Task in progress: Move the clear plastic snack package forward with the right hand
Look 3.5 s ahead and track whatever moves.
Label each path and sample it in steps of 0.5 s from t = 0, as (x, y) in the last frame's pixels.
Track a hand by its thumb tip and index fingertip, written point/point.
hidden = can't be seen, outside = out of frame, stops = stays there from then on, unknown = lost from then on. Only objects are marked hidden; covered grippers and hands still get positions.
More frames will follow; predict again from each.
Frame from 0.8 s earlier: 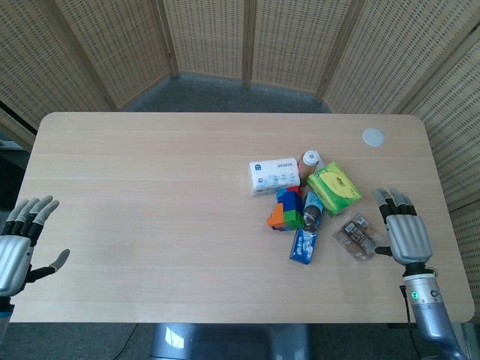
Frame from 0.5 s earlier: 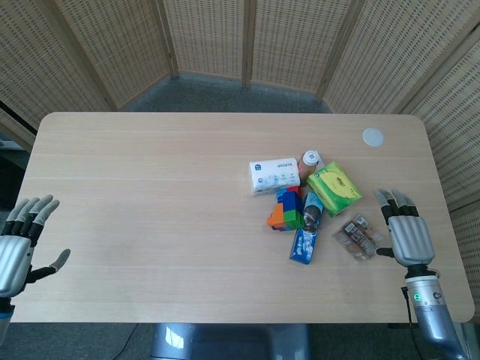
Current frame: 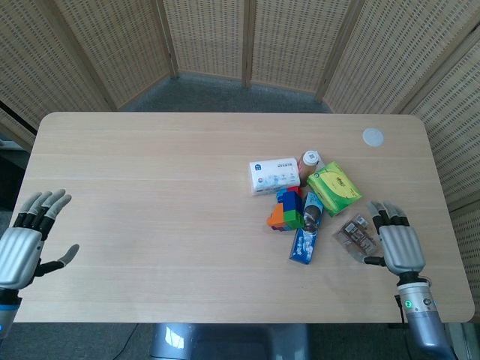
clear plastic snack package: (359, 238) (359, 238) (359, 238) (359, 237) (362, 229) (366, 204) (369, 183) (369, 181)
left robot hand: (77, 245)/(71, 196) (77, 245)/(71, 196) (76, 244)/(69, 195) (72, 245)/(64, 195) (68, 245)/(59, 195) (69, 246)/(59, 196) (68, 247)/(57, 198) (61, 250)/(49, 201)
right robot hand: (353, 254)/(368, 203) (342, 253)/(359, 208) (341, 245)/(359, 206) (347, 246)/(364, 205) (356, 245)/(364, 211) (360, 222)/(370, 184) (363, 204)/(375, 161) (365, 203)/(374, 159)

